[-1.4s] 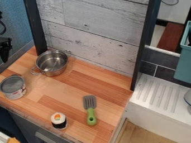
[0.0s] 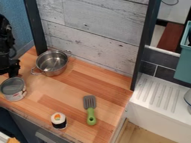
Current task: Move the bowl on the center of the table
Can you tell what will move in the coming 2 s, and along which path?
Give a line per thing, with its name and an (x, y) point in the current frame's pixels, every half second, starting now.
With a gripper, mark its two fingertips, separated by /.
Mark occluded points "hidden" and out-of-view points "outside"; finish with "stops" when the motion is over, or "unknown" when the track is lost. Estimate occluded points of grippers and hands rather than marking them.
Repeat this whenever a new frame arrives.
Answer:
tin can with gray lid: (14, 89) (25, 94) (36, 99) (47, 104) (53, 107)
black robot gripper: (0, 91)/(14, 81) (10, 96)/(25, 85) (20, 102)/(36, 89) (30, 106)/(46, 93) (33, 105)/(49, 93)

